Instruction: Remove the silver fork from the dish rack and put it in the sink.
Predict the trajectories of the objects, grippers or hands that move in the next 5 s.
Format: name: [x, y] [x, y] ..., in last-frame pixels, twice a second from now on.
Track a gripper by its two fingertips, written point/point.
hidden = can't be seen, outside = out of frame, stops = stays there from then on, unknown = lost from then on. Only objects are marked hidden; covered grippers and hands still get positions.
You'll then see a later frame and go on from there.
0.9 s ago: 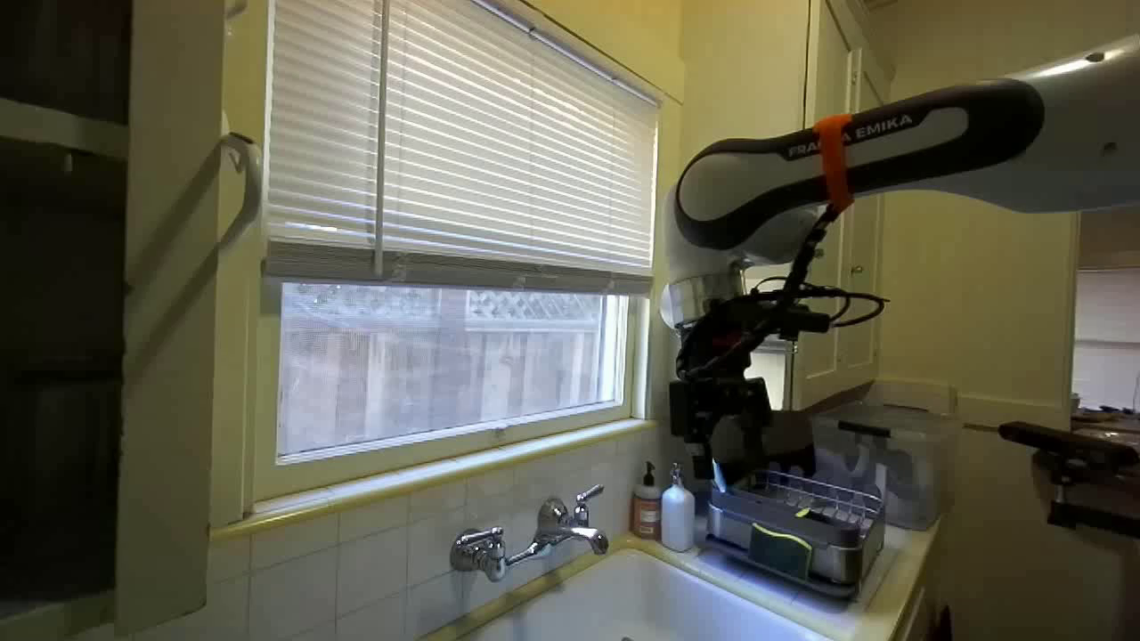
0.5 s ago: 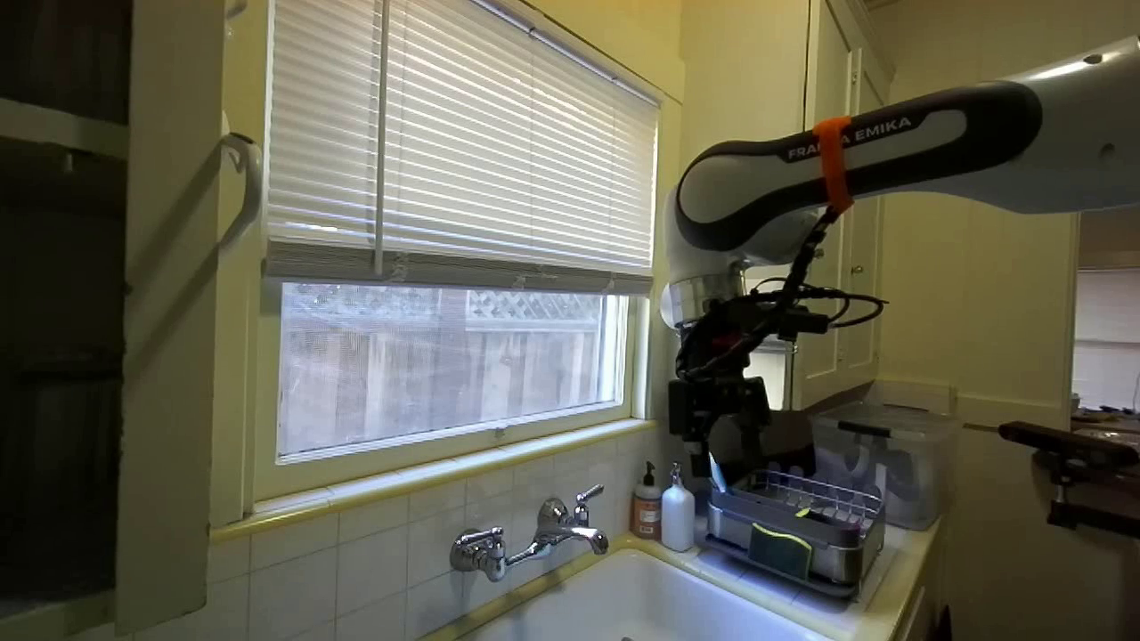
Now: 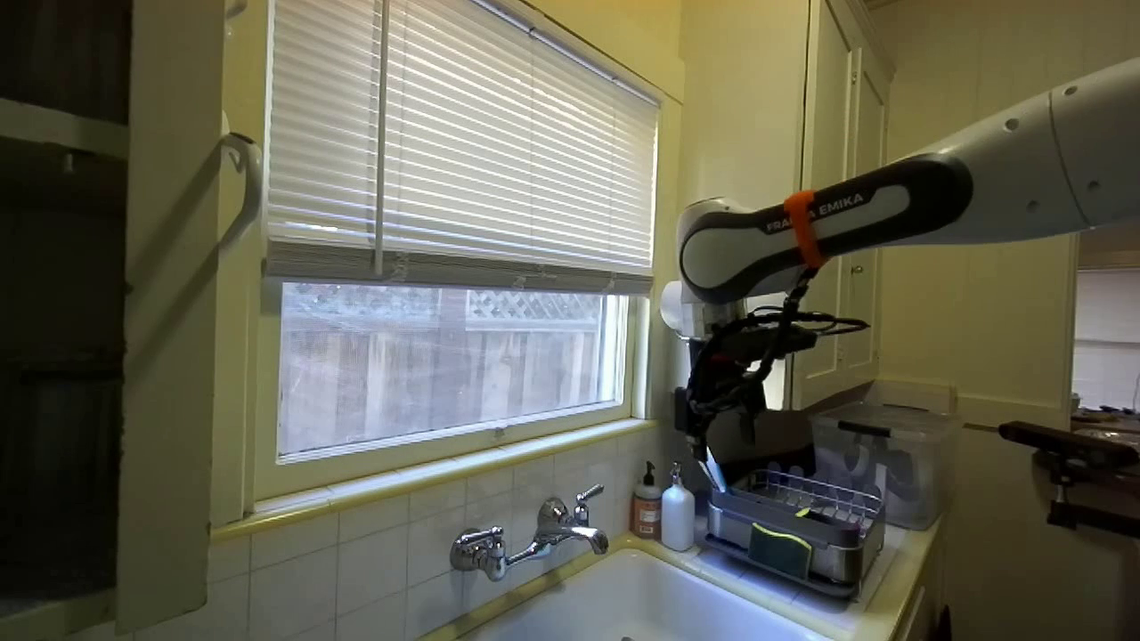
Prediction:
gripper: [749, 444]/[706, 460] [783, 438]/[736, 445] [780, 438]/[732, 444] [841, 446]/[799, 457] [889, 466]/[851, 477] [880, 465]/[843, 476] [862, 461]/[830, 474] [834, 460]/[813, 478] [833, 502]/[833, 530] [812, 501]/[815, 532] [794, 484]/[795, 516]

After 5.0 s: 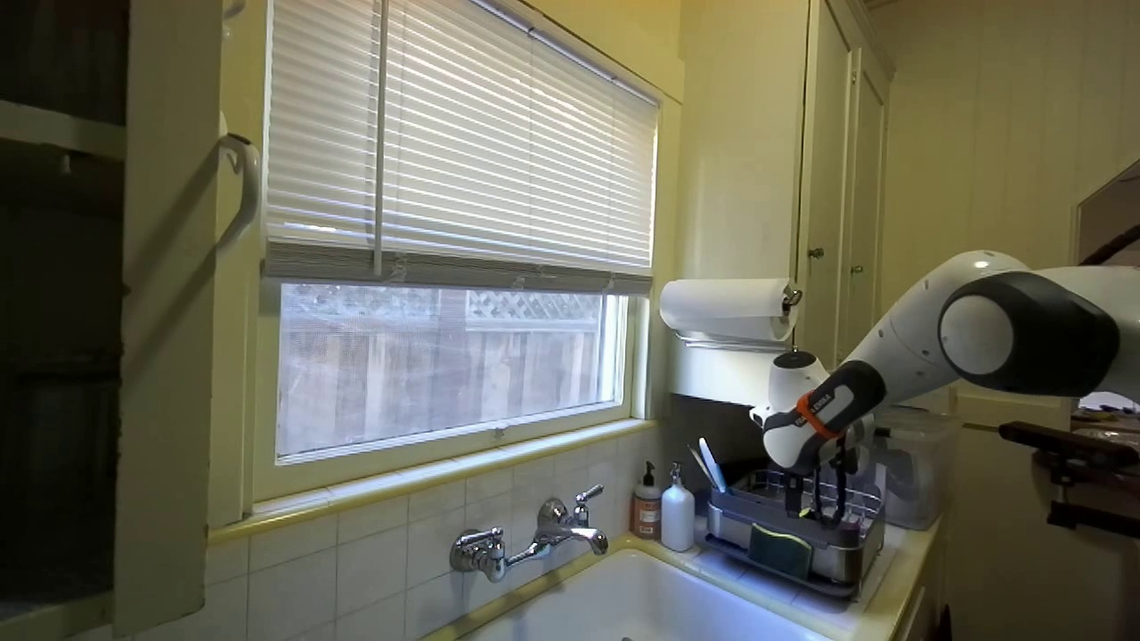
silver fork: hidden hidden hidden hidden hidden [780, 506] [777, 475] [771, 457] [740, 553] hidden hidden
yellow-green utensil: [793, 520] [793, 520] [793, 520] [793, 520] [790, 518] [767, 501] [745, 493] hidden hidden hidden hidden
gripper: [794, 484]/[795, 516] [808, 465]/[807, 497] [821, 476]/[822, 508] [814, 485]/[817, 515] [815, 502]/[816, 514] [811, 485]/[811, 487] [810, 446]/[810, 448] [804, 421]/[805, 423] [778, 496]/[779, 498] [732, 626]/[733, 628] outside

